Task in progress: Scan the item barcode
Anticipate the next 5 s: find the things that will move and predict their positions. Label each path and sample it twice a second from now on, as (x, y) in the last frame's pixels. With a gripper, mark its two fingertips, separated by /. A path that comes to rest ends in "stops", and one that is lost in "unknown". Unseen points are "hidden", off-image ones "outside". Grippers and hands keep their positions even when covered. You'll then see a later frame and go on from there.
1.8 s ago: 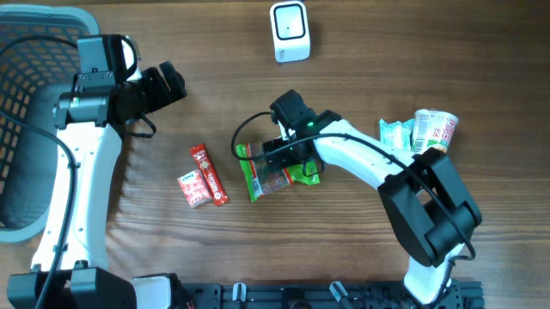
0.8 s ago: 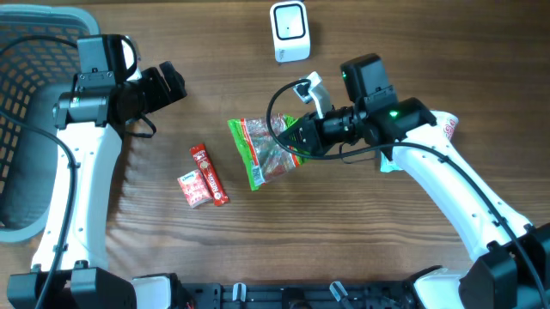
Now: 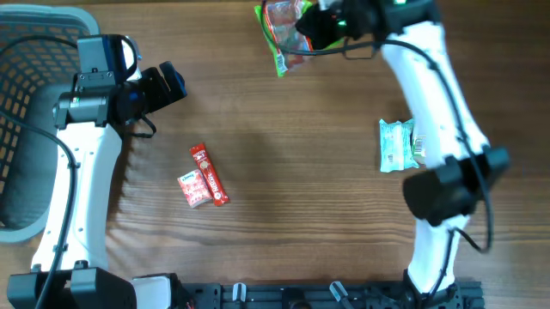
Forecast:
green snack bag: (294, 33) hidden (297, 15) (331, 80) (365, 144) (368, 139) stops
right gripper: (298, 28)/(297, 22) outside (293, 14)/(300, 14) (325, 71)/(332, 70) (357, 129)/(364, 127) (316, 117)/(316, 100) (255, 146)/(247, 126) (220, 188)/(207, 168) (213, 209)/(199, 187) (216, 206)/(203, 186) (217, 204)/(206, 186)

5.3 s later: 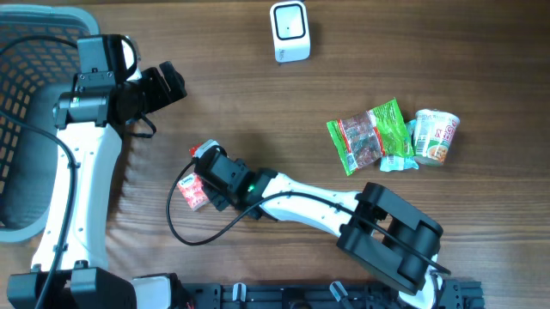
red coffee stick sachet: (209, 174) (222, 163) (248, 144) (257, 140) (275, 130) (315, 102) hidden (306, 153) hidden hidden (377, 136)
right gripper: (217, 203)/(208, 188) (230, 190)/(225, 180) (256, 170)/(252, 161) (264, 160)/(262, 153) (280, 145)/(280, 141) (326, 115)/(332, 115) (337, 127)/(341, 124) (307, 172)/(307, 164) (340, 157)/(342, 151) (373, 143)/(377, 139) (373, 135)/(376, 130)

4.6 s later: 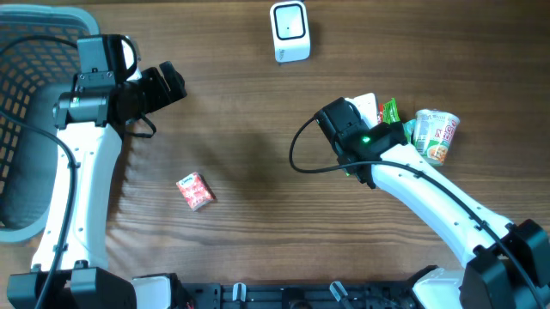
red coffee stick sachet: (378, 134) (377, 136) (375, 138) (372, 135) (375, 124) (354, 137) (330, 154) hidden hidden hidden (306, 152)
right gripper: (376, 140)/(380, 136) (373, 134)/(375, 128) (370, 130)/(370, 123) (371, 133)/(371, 125) (369, 126)/(369, 119) (349, 134)/(353, 129) (322, 151)/(325, 144) (321, 165)/(320, 156) (326, 179)/(321, 168) (323, 179)/(319, 169) (318, 176)/(316, 168)

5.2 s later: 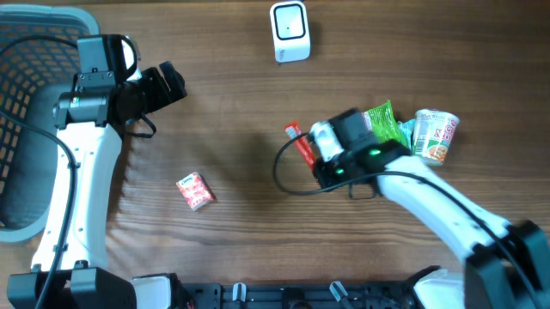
red coffee stick sachet: (306, 152) (308, 134) (317, 149) (316, 149) (329, 124) (341, 70) (325, 19) (312, 22) (306, 29) (300, 32) (309, 31)
right gripper: (316, 174)/(315, 167) (310, 158)/(310, 153) (312, 167)/(312, 160) (313, 170)/(313, 158) (326, 152)/(326, 142) (343, 95)/(349, 93) (333, 34)/(340, 33) (322, 33)/(328, 33) (316, 39)/(323, 39) (311, 43)/(317, 43) (317, 43)/(324, 43)

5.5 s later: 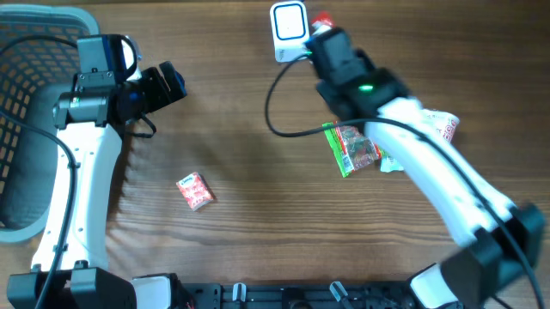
red coffee stick sachet: (325, 27) (347, 83) (370, 138) stops
small pink tissue pack: (194, 191) (194, 191) (194, 191) (194, 191) (205, 180) (248, 152) (251, 150) (251, 149) (244, 131) (242, 130) hidden
right gripper: (331, 40)/(338, 39) (284, 105)/(284, 95) (238, 169)/(230, 150) (199, 208)/(185, 187) (213, 197)/(201, 179) (255, 164)/(247, 143) (255, 168)/(251, 146) (252, 175)/(252, 152) (249, 159)/(247, 137) (244, 133)/(244, 110) (214, 153)/(218, 129)

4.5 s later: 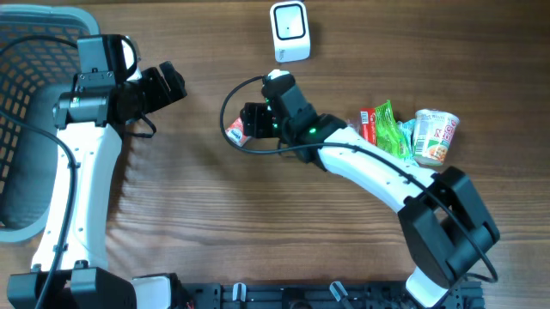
small pink tissue pack: (242, 130) hidden (242, 130) hidden hidden (259, 134) (260, 135) (259, 137) (276, 141) (299, 140) (309, 137)
right gripper: (244, 131)/(244, 108) (215, 152)/(220, 129) (228, 146)/(239, 124) (251, 153)/(253, 130) (256, 147)/(257, 126) (261, 142)/(262, 123) (263, 143)/(265, 124) (264, 144)/(266, 125) (284, 144)/(284, 138) (307, 144)/(307, 138) (318, 142)/(318, 136)

